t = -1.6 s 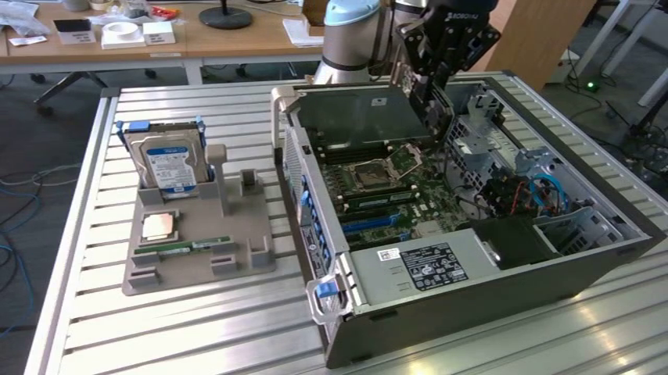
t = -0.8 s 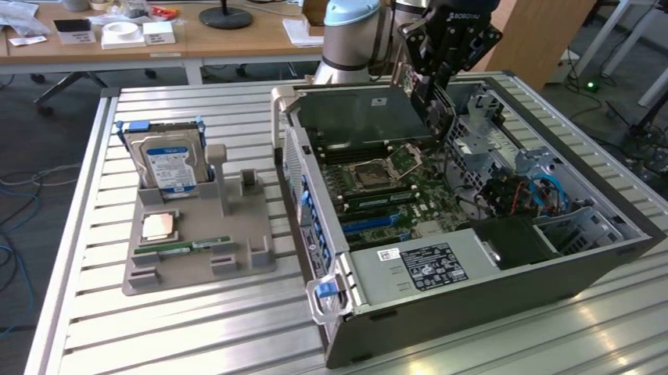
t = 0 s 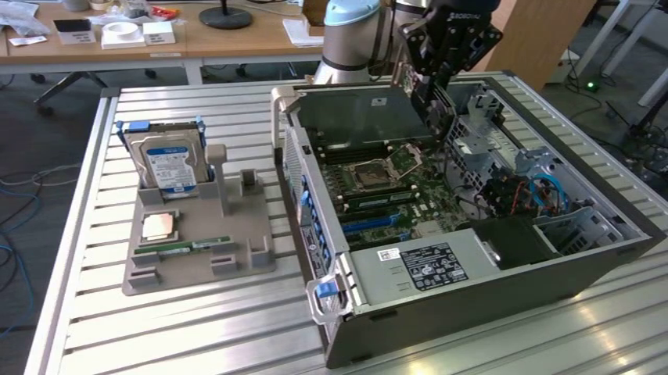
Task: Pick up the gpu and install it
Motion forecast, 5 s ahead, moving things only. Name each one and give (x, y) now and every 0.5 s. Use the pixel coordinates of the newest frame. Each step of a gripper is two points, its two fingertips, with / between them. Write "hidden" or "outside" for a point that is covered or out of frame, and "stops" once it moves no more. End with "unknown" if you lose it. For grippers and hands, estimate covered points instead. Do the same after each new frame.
graphics card: (426, 98) (432, 97) (439, 95) (445, 94) (452, 93) (455, 92) (458, 92) (461, 92) stops
gripper: (435, 92)/(424, 92) (439, 91)/(428, 92) (446, 91)/(436, 91) (454, 90)/(443, 91) (461, 90)/(451, 90) (468, 89)/(458, 90) (473, 89)/(463, 89) stops

